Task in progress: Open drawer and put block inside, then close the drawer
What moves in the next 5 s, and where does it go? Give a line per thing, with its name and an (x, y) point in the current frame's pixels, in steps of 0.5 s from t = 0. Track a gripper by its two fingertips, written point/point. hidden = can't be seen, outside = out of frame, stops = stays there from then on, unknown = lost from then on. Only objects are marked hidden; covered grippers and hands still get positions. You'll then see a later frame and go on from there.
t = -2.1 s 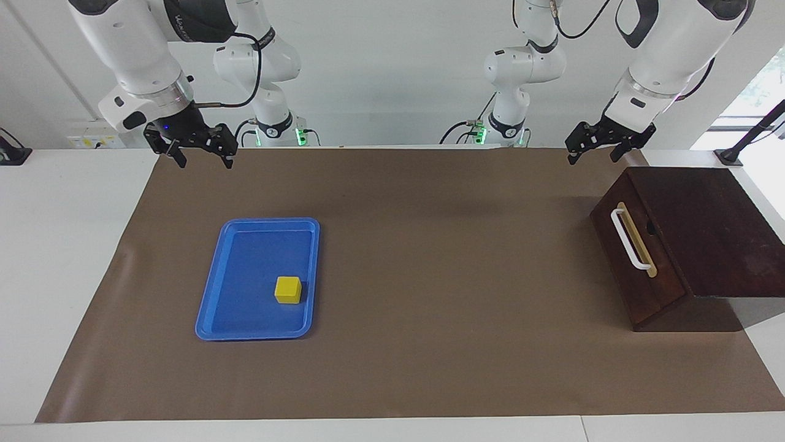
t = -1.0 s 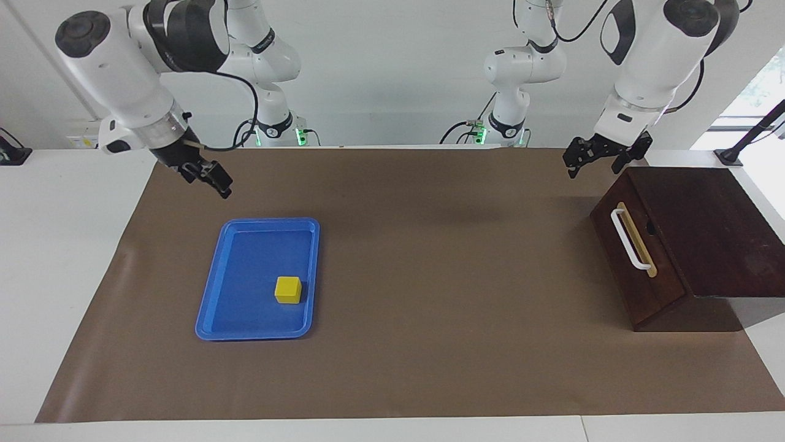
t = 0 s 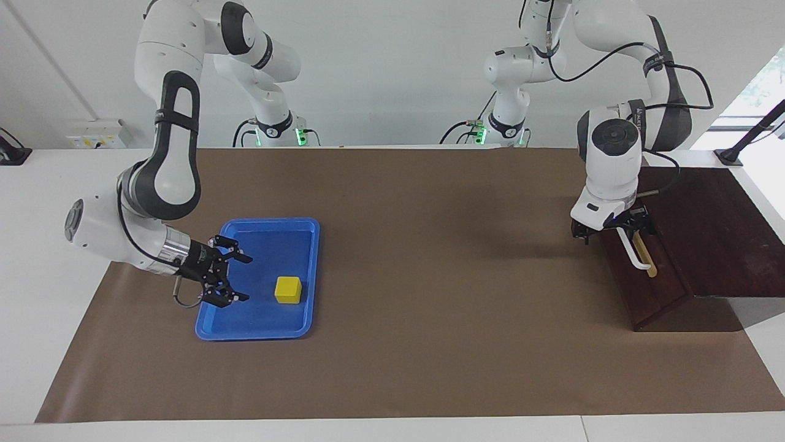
wooden drawer with white handle: (675, 246) (675, 246) (665, 246) (636, 243) (620, 243) stops
robot's left gripper: (588, 241)/(628, 236) (591, 247)/(630, 242) (577, 253)/(615, 247) (538, 255)/(574, 248) (523, 253)/(559, 247) (532, 244)/(570, 236) (532, 217)/(566, 204) (531, 180)/(558, 159) (532, 183)/(557, 162) (540, 194)/(547, 164) (547, 202)/(538, 171)
robot's right gripper: (249, 263)/(246, 297) (262, 266)/(256, 299) (274, 267)/(267, 299) (286, 269)/(280, 300) (283, 270)/(278, 299) (285, 273)/(280, 299) (286, 278)/(282, 296) (285, 285)/(284, 291) (284, 275)/(281, 299) (287, 274)/(288, 300) (287, 275)/(294, 299)

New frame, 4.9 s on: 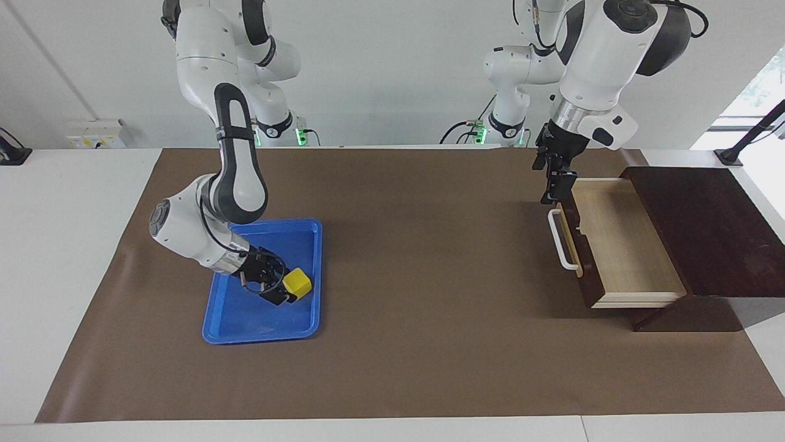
yellow block: (297, 284) (297, 284) (296, 281) (294, 281) (309, 274) (354, 266) (381, 261) (392, 257) stops
robot's left gripper: (547, 202)/(538, 171) (548, 201)/(538, 170) (547, 202)/(537, 171) (544, 206)/(533, 175) (545, 214)/(528, 183) (515, 234)/(501, 202) (466, 249)/(455, 217) (424, 275)/(415, 243) (421, 275)/(412, 243) (410, 273)/(403, 241) (409, 273)/(402, 242)
robot's right gripper: (287, 275)/(294, 299) (287, 276)/(295, 298) (290, 280)/(296, 295) (290, 281)/(295, 295) (299, 271)/(300, 289) (355, 263)/(357, 282) (376, 257)/(378, 276) (390, 251)/(392, 270) stops

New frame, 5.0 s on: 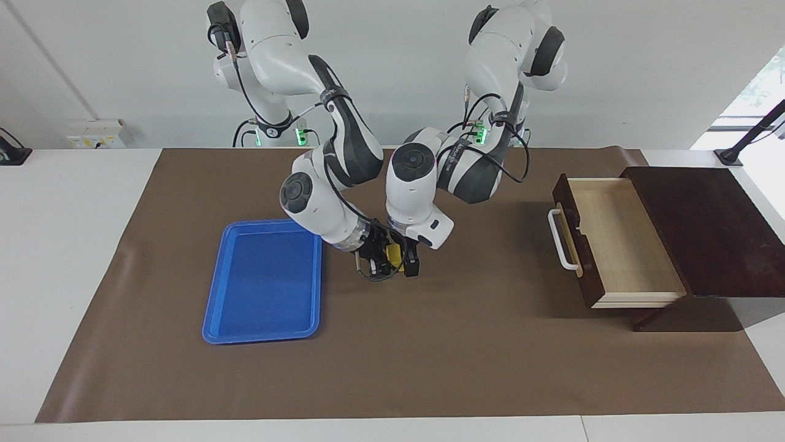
yellow block: (395, 255) (394, 255) (394, 255) (393, 255) (417, 252) (505, 225) (591, 201) (617, 202) (616, 220) (604, 221) (604, 223)
robot's left gripper: (409, 273)/(402, 242) (406, 270)/(402, 251) (406, 270)/(403, 252) (405, 269)/(401, 250) (428, 264)/(423, 245) (512, 235)/(504, 215) (611, 210)/(601, 189) (635, 219)/(626, 200) (625, 232)/(616, 214) (613, 233)/(605, 216) (624, 235)/(608, 206)
robot's right gripper: (392, 253)/(394, 272) (391, 253)/(393, 272) (391, 253)/(393, 272) (387, 251)/(389, 279) (382, 252)/(384, 283) (341, 257)/(346, 289) (260, 233)/(285, 254) (222, 178)/(262, 184) (195, 177)/(239, 176) (170, 179)/(214, 177) (172, 178)/(215, 179)

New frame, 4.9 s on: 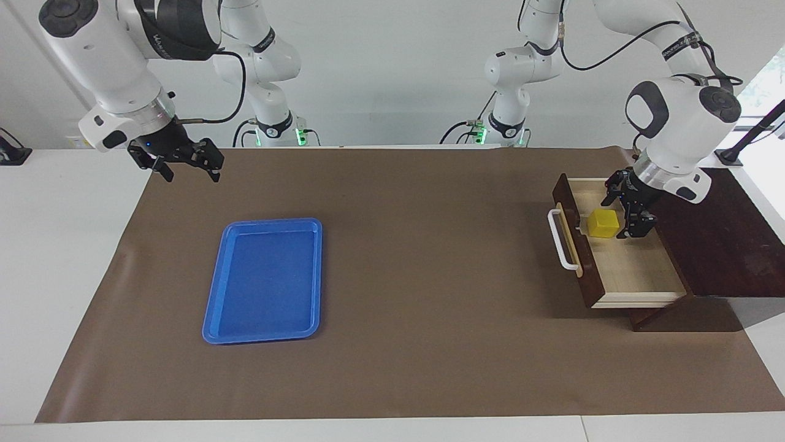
yellow block: (604, 223) (604, 223) (603, 223) (609, 224) (632, 225) hidden hidden hidden hidden hidden hidden
wooden drawer with white handle: (619, 243) (619, 243) (619, 243) (625, 243) (646, 244) (668, 246) (675, 246) stops
robot's left gripper: (621, 236)/(606, 207) (575, 236)/(564, 205) (564, 251)/(556, 220) (584, 251)/(574, 220) (628, 249)/(612, 218) (650, 245)/(633, 215) (644, 239)/(630, 208) (623, 193)/(628, 164) (597, 180)/(624, 162) (583, 184)/(616, 171) (590, 170)/(627, 161)
robot's right gripper: (172, 178)/(215, 178) (174, 179)/(217, 180) (173, 180)/(215, 180) (165, 182)/(207, 184) (168, 183)/(210, 184) (168, 182)/(211, 184) (169, 183)/(212, 184) (160, 181)/(204, 184) (161, 177)/(205, 180) (160, 175)/(204, 177) (157, 169)/(202, 172)

